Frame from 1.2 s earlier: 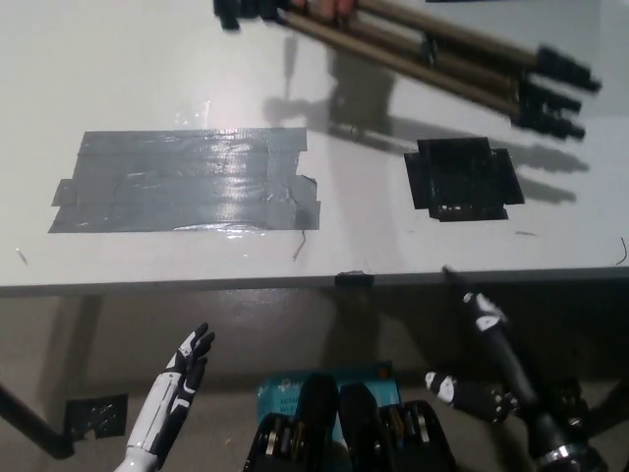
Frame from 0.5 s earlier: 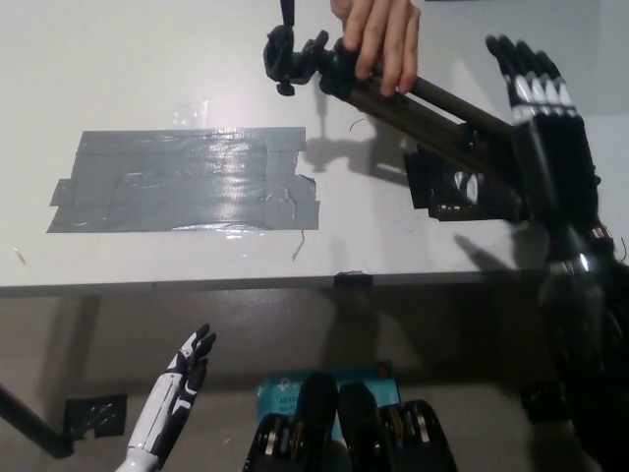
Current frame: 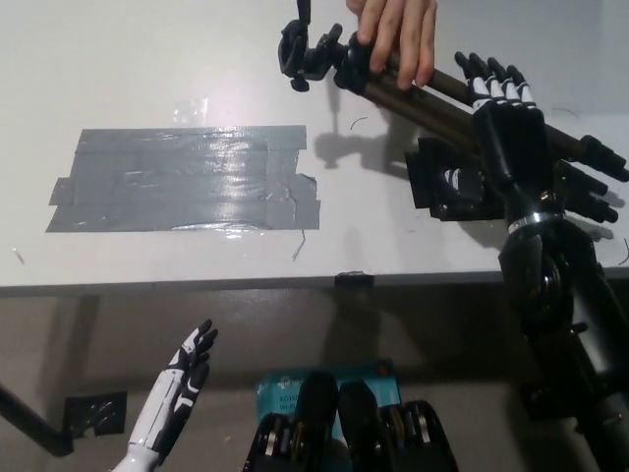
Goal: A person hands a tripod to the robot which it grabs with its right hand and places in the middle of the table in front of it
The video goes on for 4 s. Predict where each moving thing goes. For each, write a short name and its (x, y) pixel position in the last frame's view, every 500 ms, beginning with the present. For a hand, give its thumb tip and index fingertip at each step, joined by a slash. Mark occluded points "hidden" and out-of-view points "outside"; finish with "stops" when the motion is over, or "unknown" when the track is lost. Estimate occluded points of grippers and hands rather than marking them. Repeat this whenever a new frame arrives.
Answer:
bronze and black folded tripod: (453, 114) (455, 112) (472, 100) (466, 100) (452, 133) (451, 156) (452, 165) stops
left robot hand: (205, 364)/(209, 321) (207, 362)/(211, 319) (209, 363)/(212, 319) (211, 364)/(215, 320) (214, 364)/(217, 319) (216, 364)/(219, 320) (218, 365)/(221, 322) stops
right robot hand: (430, 175)/(458, 54) (440, 154)/(458, 53) (454, 122)/(480, 37) (447, 121)/(473, 33) (435, 157)/(437, 78) (425, 181)/(422, 100) (425, 174)/(437, 80) (441, 163)/(472, 46) (444, 183)/(486, 45)
human hand: (398, 71)/(422, 85) (395, 87)/(427, 85) (402, 91)/(453, 64) outside outside outside outside outside outside

